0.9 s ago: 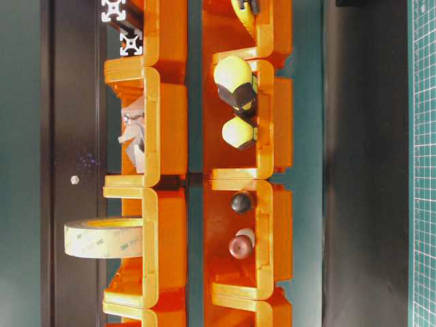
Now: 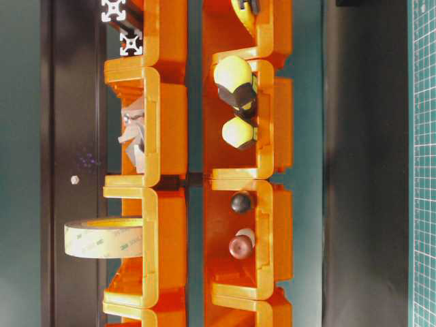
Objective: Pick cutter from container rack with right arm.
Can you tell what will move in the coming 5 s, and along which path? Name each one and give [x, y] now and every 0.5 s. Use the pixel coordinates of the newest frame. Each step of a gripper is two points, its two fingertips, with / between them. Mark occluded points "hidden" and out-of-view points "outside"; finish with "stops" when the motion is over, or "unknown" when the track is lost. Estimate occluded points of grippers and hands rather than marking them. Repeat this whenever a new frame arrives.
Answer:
yellow utility cutter: [247, 12] [247, 12] [247, 12] [247, 12] [242, 13] [235, 15] [229, 16] [171, 8] [147, 28] [326, 124] [382, 204]
black robot gripper: outside outside outside outside outside outside [204, 10]/[232, 10] outside outside [324, 158]/[375, 144] [347, 215]/[389, 206]

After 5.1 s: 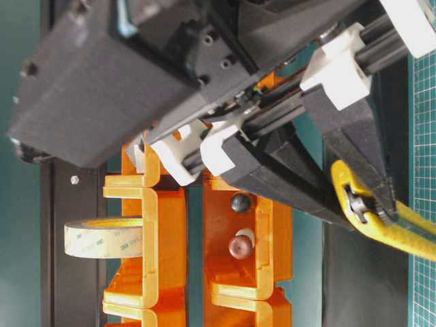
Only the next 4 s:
black robot gripper: [353, 229]/[393, 221] outside outside outside [316, 72]/[361, 48] outside outside outside outside

